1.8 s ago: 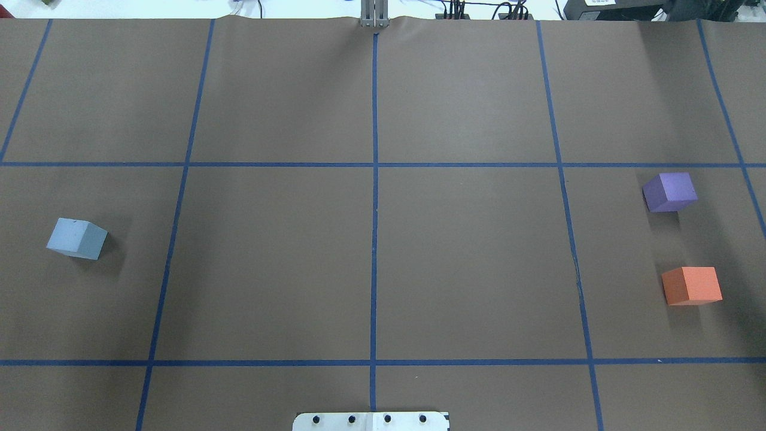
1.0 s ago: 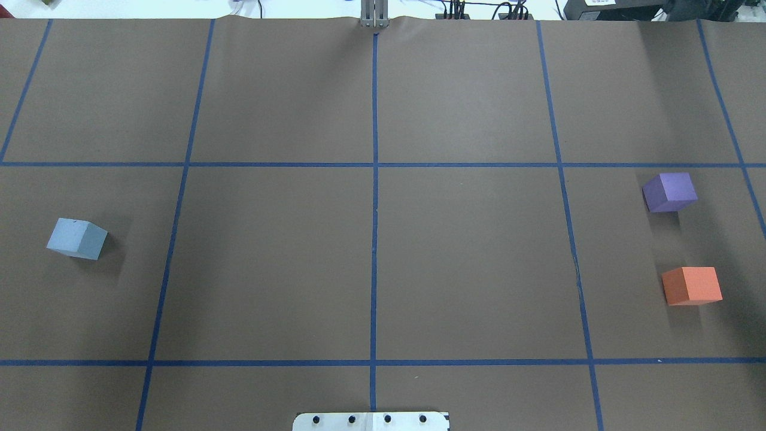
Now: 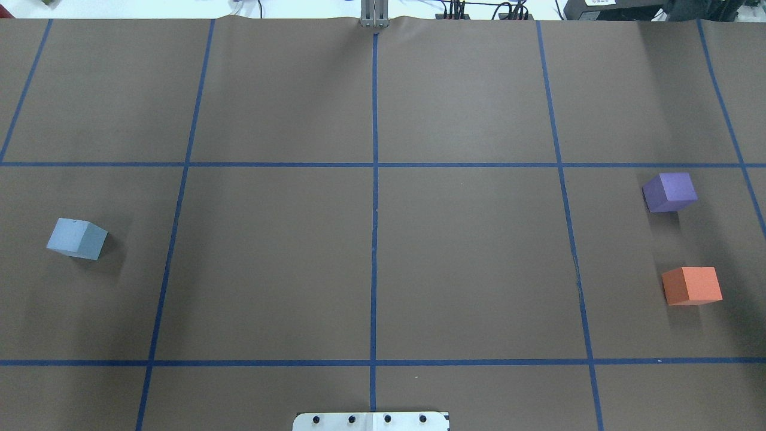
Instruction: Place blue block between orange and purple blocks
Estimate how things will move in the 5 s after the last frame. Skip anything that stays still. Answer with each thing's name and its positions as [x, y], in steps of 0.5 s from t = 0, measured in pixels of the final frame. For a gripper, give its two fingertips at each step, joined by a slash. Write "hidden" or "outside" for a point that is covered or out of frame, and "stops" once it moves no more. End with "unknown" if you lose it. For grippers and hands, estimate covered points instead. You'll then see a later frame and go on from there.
light blue block: [77, 238] [77, 238] [77, 238] [77, 238] [76, 239] [75, 239] [113, 221] [204, 205] [344, 202] [447, 209] [475, 227]
robot's left gripper: outside outside [44, 211]/[84, 223] [54, 226]/[96, 236] [49, 235]/[92, 243] [49, 237]/[91, 244] [84, 239]/[112, 238] [182, 200]/[209, 197] [335, 201]/[363, 196] [436, 211]/[465, 207] [461, 232]/[491, 227]
robot's right gripper: outside outside outside outside outside [764, 180]/outside [760, 182]/outside [749, 185]/outside [746, 185]/outside [738, 190]/outside [741, 189]/outside

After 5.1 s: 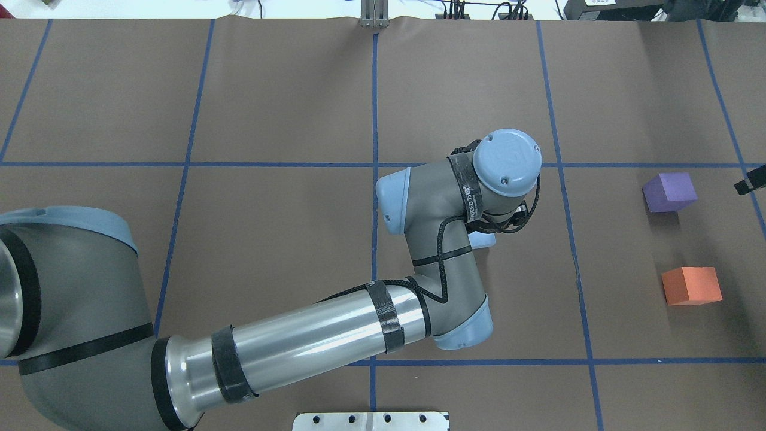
light blue block: [476, 230] [476, 230] [476, 230] [476, 230] [476, 230] [476, 230] [476, 230] [475, 231] [501, 222] [608, 221] [673, 230]
robot's left gripper: [460, 233]/[494, 228] [461, 221]/[508, 213] [391, 178]/[441, 166] [300, 156]/[348, 147] [265, 159]/[312, 152] [259, 163]/[306, 156] stops
robot's right gripper: [741, 189]/outside [740, 189]/outside [686, 167]/[727, 161] [548, 170]/[592, 168] [477, 209]/[520, 205] [464, 220]/[507, 216] [457, 228]/[499, 222] [457, 230]/[492, 225] [475, 219]/[503, 216] [594, 210]/[624, 208] [663, 227]/[694, 226]

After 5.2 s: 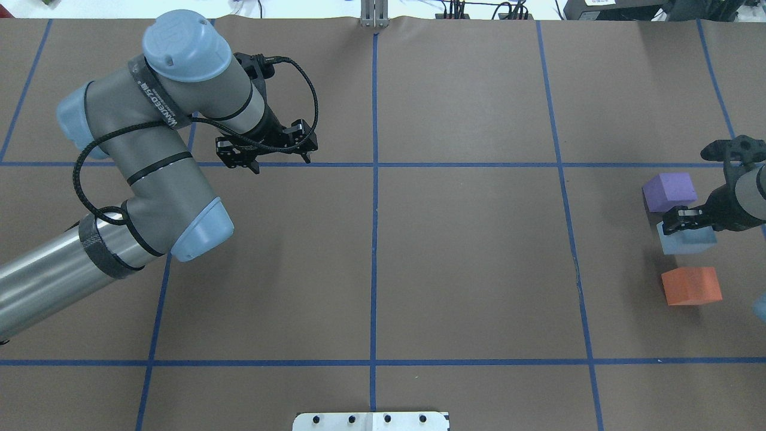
robot's left gripper: [260, 168]/[306, 159] [259, 169]/[305, 160] [258, 170]/[305, 161] [259, 169]/[305, 160] [260, 169]/[307, 159] [261, 169]/[308, 159] [258, 168]/[305, 158] [187, 169]/[236, 165] [11, 119]/[58, 128] outside outside
robot's right gripper: [667, 229]/[698, 229] [669, 231]/[699, 231] [661, 227]/[690, 227] [663, 228]/[691, 228] [661, 228]/[690, 228] [654, 223]/[696, 224] [676, 223]/[721, 224] [747, 194]/outside outside outside outside

